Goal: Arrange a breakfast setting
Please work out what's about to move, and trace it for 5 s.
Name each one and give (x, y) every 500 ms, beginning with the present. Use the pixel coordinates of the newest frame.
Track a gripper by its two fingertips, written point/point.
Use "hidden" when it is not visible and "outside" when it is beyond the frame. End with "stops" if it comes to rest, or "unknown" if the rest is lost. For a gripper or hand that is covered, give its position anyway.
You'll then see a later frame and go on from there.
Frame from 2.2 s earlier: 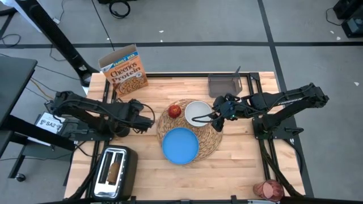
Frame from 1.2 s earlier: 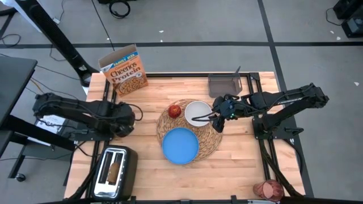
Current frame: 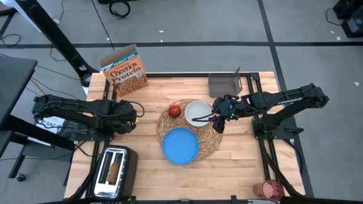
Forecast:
metal spoon: hidden hidden hidden (168, 108) (180, 112) (180, 111) (189, 105) (208, 111) (222, 122) (217, 123) (216, 124)
robot's left gripper: (127, 117)/(127, 118) (128, 115)/(128, 115) (143, 107)/(143, 108) (173, 108)/(173, 108) (182, 110)/(182, 110) (182, 109)/(182, 110) (173, 114)/(172, 123) (152, 125)/(153, 134) stops
robot's right gripper: (208, 119)/(211, 112) (208, 119)/(211, 112) (196, 114)/(199, 106) (187, 116)/(188, 107) (187, 125)/(187, 116) (188, 124)/(188, 124) (190, 119)/(190, 119) (221, 128)/(221, 128) (226, 143)/(226, 143) (217, 138)/(217, 138) (213, 139)/(213, 139)

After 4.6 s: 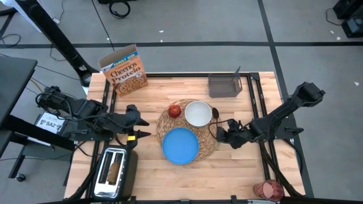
robot's left gripper: (150, 125)/(151, 134) (150, 124)/(151, 133) (149, 123)/(150, 132) (148, 121)/(149, 130) (148, 121)/(150, 130) (148, 121)/(150, 130) (149, 125)/(150, 134) (150, 127)/(151, 135) (122, 161)/(125, 168) (106, 163)/(114, 167) (108, 174)/(115, 176)
robot's right gripper: (216, 137)/(216, 137) (213, 140)/(213, 140) (215, 140)/(217, 140) (216, 130)/(219, 129) (215, 127)/(218, 126) (216, 126)/(217, 126) (216, 127)/(218, 126) (215, 126)/(218, 125) (218, 121)/(222, 117) (217, 113)/(220, 109) (216, 113)/(218, 109)

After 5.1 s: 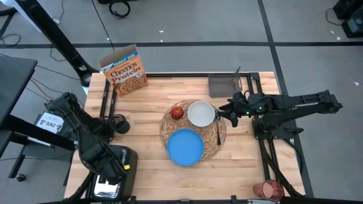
slice of toast: hidden hidden (107, 173) (127, 157) (159, 131) (168, 136) (177, 141) (185, 147) stops
robot's left gripper: (108, 174)/(115, 176) (112, 174)/(115, 175) (110, 172)/(111, 172) (105, 169)/(106, 169) (153, 134)/(154, 134) (179, 144)/(180, 144) (185, 148)/(185, 148) (181, 142)/(184, 145) (175, 140)/(178, 144) (173, 139)/(177, 143) (174, 152)/(177, 158)
robot's right gripper: (217, 113)/(218, 109) (221, 111)/(222, 107) (225, 109)/(225, 103) (224, 112)/(224, 106) (225, 116)/(224, 111) (229, 138)/(226, 133) (226, 155)/(224, 149) (227, 158)/(225, 153) (250, 169)/(246, 162) (271, 180)/(266, 172) (269, 185)/(264, 176)

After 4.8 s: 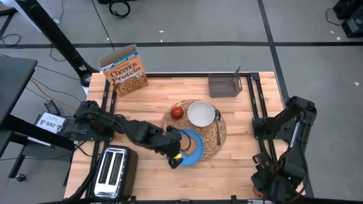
red translucent cup: (268, 190) hidden hidden hidden (221, 118) (208, 86) (213, 83) (212, 86) stops
grey plastic container: (225, 85) (225, 85) (225, 85) (225, 85) (225, 85) (229, 85) (235, 85) stops
robot's left gripper: (175, 148)/(179, 153) (172, 157)/(175, 162) (171, 156)/(174, 162) (171, 143)/(174, 148) (176, 117)/(179, 122) (166, 97)/(170, 100) (164, 91)/(168, 94) (163, 89)/(167, 93) (162, 89)/(166, 92) (157, 83)/(161, 87) (124, 54)/(133, 59)
robot's right gripper: (268, 184)/(263, 175) (268, 186)/(262, 178) (265, 183)/(265, 182) (253, 165)/(253, 165) (225, 109)/(225, 108) (207, 79)/(207, 78) (213, 79)/(213, 79) (214, 81)/(214, 81) (213, 80)/(215, 78) (211, 73)/(214, 69) (210, 67)/(213, 62)

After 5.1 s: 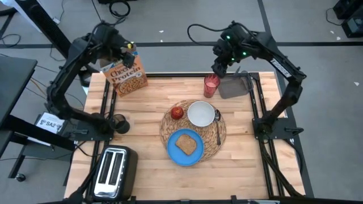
orange Cheerios cereal box: (124, 71) (124, 71) (123, 74) (128, 69) (133, 64) (139, 55) (145, 47) (150, 48) (154, 53) (156, 53) (167, 50)
robot's left gripper: (123, 54)/(132, 59) (123, 62)/(130, 67) (124, 66)/(125, 67) (127, 59)/(127, 59) (128, 58)/(128, 58) (125, 53)/(125, 53) (127, 48)/(127, 48) (129, 48)/(129, 48) (138, 48)/(138, 48) (138, 45)/(139, 48) (109, 37)/(111, 48)
robot's right gripper: (211, 68)/(214, 63) (213, 71)/(216, 65) (210, 57)/(212, 49) (200, 61)/(200, 52) (182, 70)/(183, 63) (175, 80)/(174, 70) (173, 69)/(169, 58) (175, 65)/(170, 55) (178, 64)/(171, 55) (178, 62)/(172, 55) (189, 57)/(182, 50)

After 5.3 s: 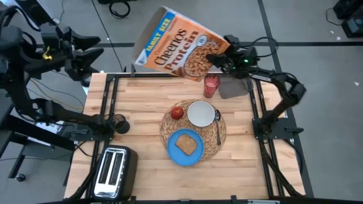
orange Cheerios cereal box: (180, 45) (211, 65) (227, 80) (236, 86) (238, 89) (234, 94) (232, 102) (231, 105) (231, 106) (233, 106) (234, 106)
robot's left gripper: (104, 38)/(106, 49) (130, 43)/(133, 53) (145, 48)/(149, 57) (146, 50)/(150, 58) (146, 49)/(150, 57) (146, 49)/(150, 57) (146, 51)/(150, 59) (151, 54)/(155, 63) (154, 57)/(158, 66) (154, 59)/(158, 68) (160, 65)/(164, 73)
robot's right gripper: (206, 54)/(199, 46) (236, 73)/(230, 65) (250, 89)/(245, 81) (255, 96)/(252, 87) (258, 98)/(255, 89) (251, 101)/(249, 93) (247, 106)/(246, 98) (245, 111)/(245, 104) (246, 109)/(246, 102) (248, 110)/(248, 103) (248, 110)/(249, 103)

